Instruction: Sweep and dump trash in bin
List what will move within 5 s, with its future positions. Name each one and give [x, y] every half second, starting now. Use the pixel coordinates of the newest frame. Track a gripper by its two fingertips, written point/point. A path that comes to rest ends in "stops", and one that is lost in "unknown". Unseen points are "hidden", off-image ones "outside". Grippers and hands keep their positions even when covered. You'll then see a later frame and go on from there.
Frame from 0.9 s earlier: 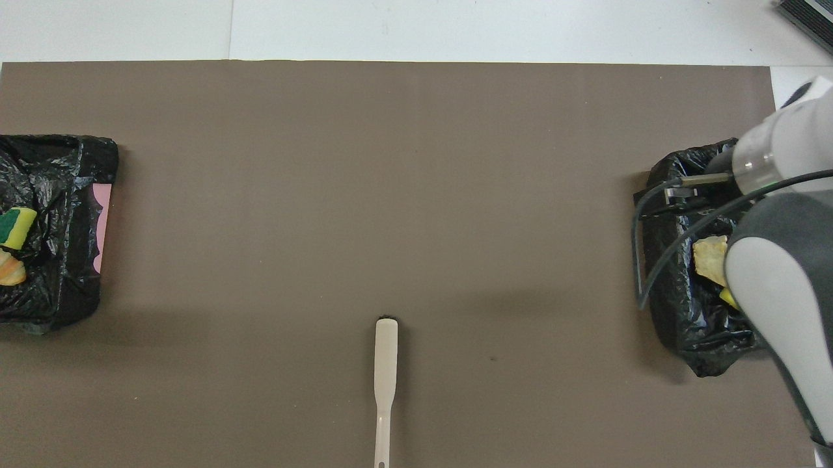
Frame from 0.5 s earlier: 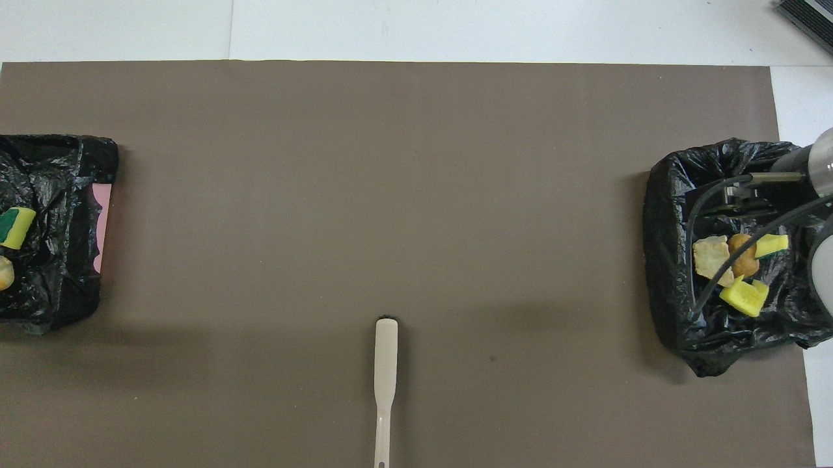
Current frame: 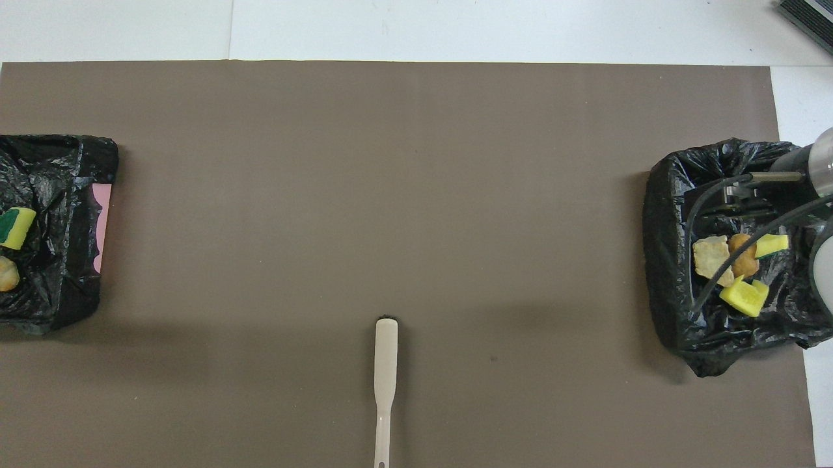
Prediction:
beige plastic dustpan: hidden [49, 195] [171, 167] [284, 138] [365, 144] [386, 166] stops
robot's left gripper: outside outside [103, 240]/[85, 227] [257, 213]/[238, 206] [358, 216]/[341, 214] [383, 231]/[367, 230] [390, 234]/[365, 232] [356, 214]/[305, 211] [201, 191]/[135, 185] [60, 225]/outside [53, 228]/outside

